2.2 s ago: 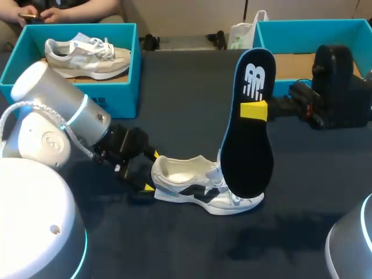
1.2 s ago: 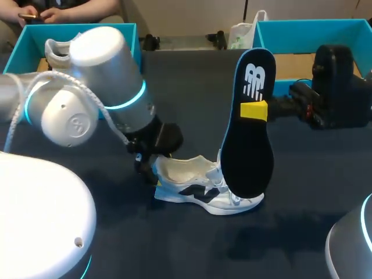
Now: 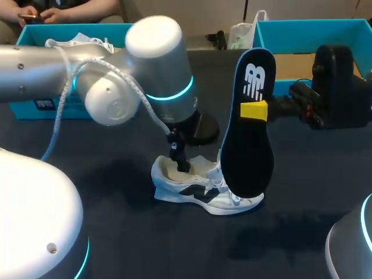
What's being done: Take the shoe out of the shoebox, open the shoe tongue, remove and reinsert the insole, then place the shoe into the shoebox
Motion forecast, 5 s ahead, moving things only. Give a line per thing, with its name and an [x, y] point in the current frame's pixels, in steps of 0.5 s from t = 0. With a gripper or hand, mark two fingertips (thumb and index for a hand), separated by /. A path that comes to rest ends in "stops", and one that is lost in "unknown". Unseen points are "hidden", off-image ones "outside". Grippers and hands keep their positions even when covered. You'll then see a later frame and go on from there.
white sneaker: [205, 186] [205, 186] [205, 186] [207, 183] [200, 182] [190, 187] [186, 195] [194, 201] [199, 200] stops
hand on the left: [33, 13]/[24, 26] [33, 13]/[24, 26] [33, 13]/[24, 26] [33, 13]/[24, 26] [33, 13]/[24, 26] [33, 13]/[24, 26] [33, 13]/[24, 26] [33, 13]/[24, 26] [33, 12]/[24, 27] [30, 11]/[23, 28] [26, 10]/[22, 28]
robot's left gripper: [195, 147]/[188, 172] [199, 157]/[194, 178] [200, 167]/[199, 170] [202, 163]/[201, 164] [198, 160]/[198, 161] [197, 163]/[196, 164] [198, 175]/[196, 175] [203, 182]/[201, 182] [212, 183]/[211, 184] [230, 169]/[206, 173] [226, 134]/[198, 150]

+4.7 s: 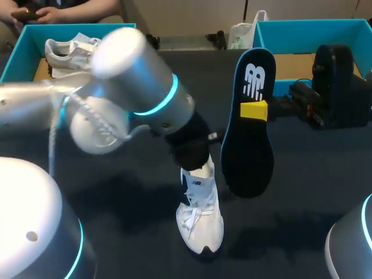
black and blue insole: [249, 126] [249, 126] [249, 126] [253, 126] [256, 125] [254, 116] [251, 104] [248, 93] [241, 93] [233, 96] [226, 100]
robot's left gripper: [233, 156]/[203, 166] [217, 129]/[191, 146] [212, 114]/[193, 134] [200, 98]/[194, 121] [198, 92]/[197, 114] [198, 92]/[197, 114] [197, 92]/[196, 114] [198, 92]/[197, 114] [198, 92]/[197, 114] [197, 92]/[196, 114] [206, 86]/[204, 111]
robot's right gripper: [240, 111]/[240, 110] [240, 111]/[240, 110] [240, 111]/[240, 110] [240, 111]/[240, 110] [247, 111]/[247, 110] [251, 90]/[250, 90] [249, 70]/[249, 71] [239, 67]/[239, 67] [233, 74]/[233, 75] [227, 73]/[227, 74] [215, 76]/[215, 77]

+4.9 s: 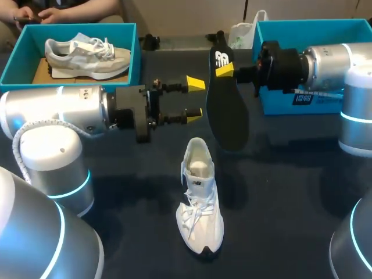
black and blue insole: [227, 100] [225, 101] [225, 101] [226, 98] [225, 96] [211, 96] [195, 89] [188, 80] [187, 74] [187, 75] [189, 85]
hand on the left: [30, 16]/[21, 30] [30, 16]/[21, 30] [30, 16]/[21, 30] [30, 15]/[21, 29] [30, 15]/[22, 29] [30, 15]/[22, 29] [30, 15]/[22, 29] [28, 14]/[22, 28] [25, 10]/[22, 25] [24, 9]/[22, 24] [26, 12]/[21, 24]
robot's left gripper: [204, 87]/[202, 112] [217, 86]/[213, 110] [224, 88]/[222, 100] [225, 90]/[224, 97] [227, 94]/[227, 96] [210, 92]/[210, 94] [190, 89]/[190, 91] [185, 79]/[185, 82] [185, 76]/[185, 78] [187, 72]/[187, 72] [188, 76]/[188, 76]
robot's right gripper: [216, 75]/[216, 76] [215, 76]/[215, 77] [215, 76]/[215, 77] [215, 76]/[215, 77] [215, 76]/[215, 76] [228, 68]/[226, 87] [239, 64]/[236, 90] stops

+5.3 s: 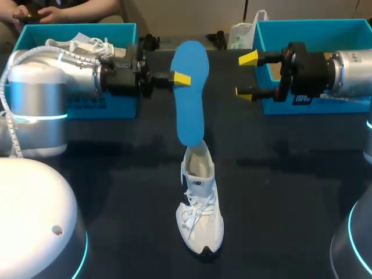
black and blue insole: [190, 91] [193, 101] [196, 105] [196, 105] [196, 105] [196, 105] [196, 105] [196, 105] [196, 104] [196, 103] [194, 99]
hand on the left: [27, 13]/[21, 24] [27, 13]/[20, 23] [27, 13]/[20, 23] [27, 13]/[20, 23] [27, 13]/[20, 23] [27, 13]/[20, 23] [26, 13]/[21, 23] [19, 12]/[23, 23] stops
robot's left gripper: [190, 83]/[190, 81] [193, 91]/[193, 89] [196, 92]/[196, 91] [197, 92]/[197, 90] [197, 92]/[197, 90] [196, 92]/[197, 90] [196, 92]/[197, 90] [197, 92]/[197, 90] [197, 92]/[197, 90] [197, 92]/[197, 90] [194, 86]/[194, 85]
robot's right gripper: [239, 64]/[236, 91] [236, 65]/[243, 90] [223, 52]/[244, 75] [205, 54]/[237, 72] [187, 67]/[226, 74] [178, 76]/[217, 77] [185, 58]/[225, 67] [200, 59]/[235, 76] [208, 66]/[234, 89] [214, 71]/[229, 97] [217, 74]/[225, 103]

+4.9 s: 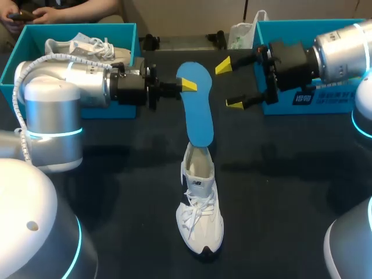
black and blue insole: [196, 103] [189, 85] [182, 69] [171, 63] [166, 63] [170, 75] [169, 85] [178, 87] [187, 90] [194, 90] [196, 90]
robot's left gripper: [196, 89]/[196, 88] [188, 77]/[188, 76] [186, 71]/[187, 71] [172, 71]/[172, 72] [168, 73]/[168, 75] [171, 79]/[171, 81] [170, 84]/[171, 86] [178, 83]/[178, 85] [185, 86]/[185, 88] [194, 85]/[194, 87] [195, 86]/[195, 87]
robot's right gripper: [216, 74]/[226, 102] [218, 75]/[225, 104] [218, 75]/[225, 104] [218, 75]/[225, 104] [218, 75]/[225, 104] [218, 75]/[225, 104] [217, 75]/[225, 104] [217, 75]/[225, 104] [207, 82]/[217, 109] [198, 89]/[207, 110] [197, 93]/[202, 104]

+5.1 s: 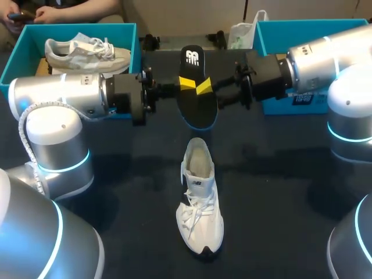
black and blue insole: [196, 90] [198, 91] [199, 90] [203, 90] [205, 90] [208, 94] [211, 97] [211, 102] [209, 104] [206, 104] [203, 105]
hand on the left: [18, 12]/[22, 23] [19, 12]/[22, 23] [19, 13]/[22, 24] [19, 13]/[22, 24] [19, 13]/[22, 24] outside outside outside outside [17, 13]/[14, 24] [19, 14]/[14, 24]
robot's left gripper: [195, 86]/[195, 87] [196, 86]/[196, 88] [197, 86]/[197, 88] [187, 85]/[183, 106] [182, 78]/[173, 108] [170, 83]/[160, 116] [172, 94]/[160, 126] [162, 110]/[153, 140] [160, 124]/[155, 150] [166, 130]/[160, 154] [172, 144]/[168, 169]
robot's right gripper: [197, 94]/[201, 104] [197, 96]/[200, 103] [199, 99]/[199, 101] [205, 97]/[205, 98] [205, 97]/[206, 98] [214, 108]/[215, 108] [214, 110]/[215, 111] [211, 117]/[212, 117] [210, 120]/[210, 120] [209, 120]/[210, 120] [202, 124]/[203, 124]

